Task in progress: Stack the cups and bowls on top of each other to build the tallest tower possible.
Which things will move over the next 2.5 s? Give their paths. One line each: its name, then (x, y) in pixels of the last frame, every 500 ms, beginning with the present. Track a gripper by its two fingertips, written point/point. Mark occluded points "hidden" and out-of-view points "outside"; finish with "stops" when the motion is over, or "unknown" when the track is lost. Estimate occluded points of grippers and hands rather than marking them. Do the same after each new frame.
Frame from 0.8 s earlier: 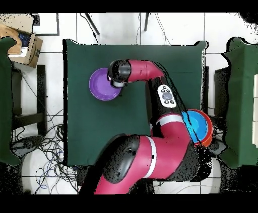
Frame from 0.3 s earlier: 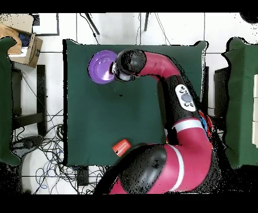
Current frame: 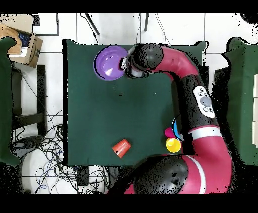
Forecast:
purple bowl: (112, 63) (125, 63) (134, 76) (142, 103) (151, 123) (162, 130)
gripper: (125, 69)/(125, 69) (140, 69)/(140, 69) (151, 81)/(151, 81) (157, 101)/(157, 101) (165, 121)/(165, 121) (177, 128)/(177, 128)

